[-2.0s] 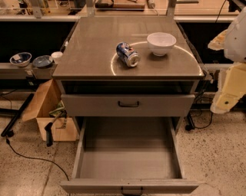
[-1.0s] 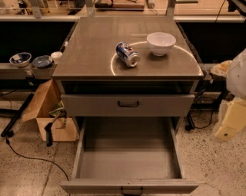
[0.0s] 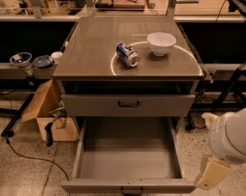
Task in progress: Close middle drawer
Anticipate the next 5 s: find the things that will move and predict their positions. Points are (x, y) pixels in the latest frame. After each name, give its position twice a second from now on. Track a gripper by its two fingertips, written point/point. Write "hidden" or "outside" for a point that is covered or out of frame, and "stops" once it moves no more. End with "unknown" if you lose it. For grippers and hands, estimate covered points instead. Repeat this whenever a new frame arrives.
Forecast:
robot gripper: (203, 116)/(197, 186) (201, 132)/(193, 193) (200, 137)/(191, 194) (196, 148)/(187, 194) (189, 164)/(185, 188) (183, 175)/(182, 185) (180, 179)/(180, 188) (179, 180)/(179, 189) (175, 182)/(175, 190) (172, 185)/(171, 192) (169, 188)/(168, 194)

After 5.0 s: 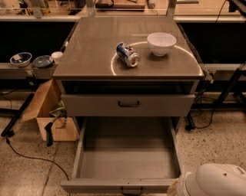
gray drawer with black handle: (129, 156) (129, 156) (129, 156) (129, 156) (129, 156) (129, 155) (130, 153) (129, 148) (129, 142) (129, 142) (130, 138)
robot gripper: (169, 188)/(168, 194) (169, 190)/(168, 194) (169, 191)/(168, 194) (170, 189)/(170, 194) (171, 186)/(171, 192) (170, 187)/(170, 193) (169, 186)/(169, 192) (163, 179)/(163, 185) (161, 174)/(161, 179) (160, 172)/(161, 178) (159, 169)/(160, 174)

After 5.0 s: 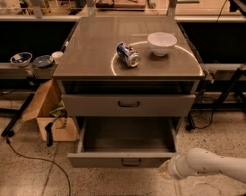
gray drawer with black handle: (130, 138) (129, 134) (129, 130) (129, 128) (130, 127) (129, 125) (129, 124) (129, 124) (129, 124) (129, 121) (129, 119)
robot gripper: (159, 169)/(160, 174) (158, 160)/(159, 165) (158, 152)/(158, 155) (159, 152)/(158, 155) (161, 150)/(161, 154) (160, 149)/(160, 152) (161, 146)/(160, 149) (161, 146)/(160, 149) (163, 144)/(158, 154) (165, 140)/(156, 161) (167, 137)/(156, 160)

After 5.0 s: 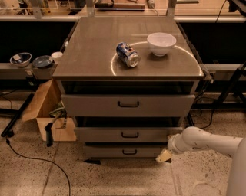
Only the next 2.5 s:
robot gripper: (167, 137)/(156, 160) (164, 141)/(158, 154) (161, 146)/(160, 149) (161, 145)/(160, 148) (161, 139)/(157, 149) (162, 135)/(155, 151)

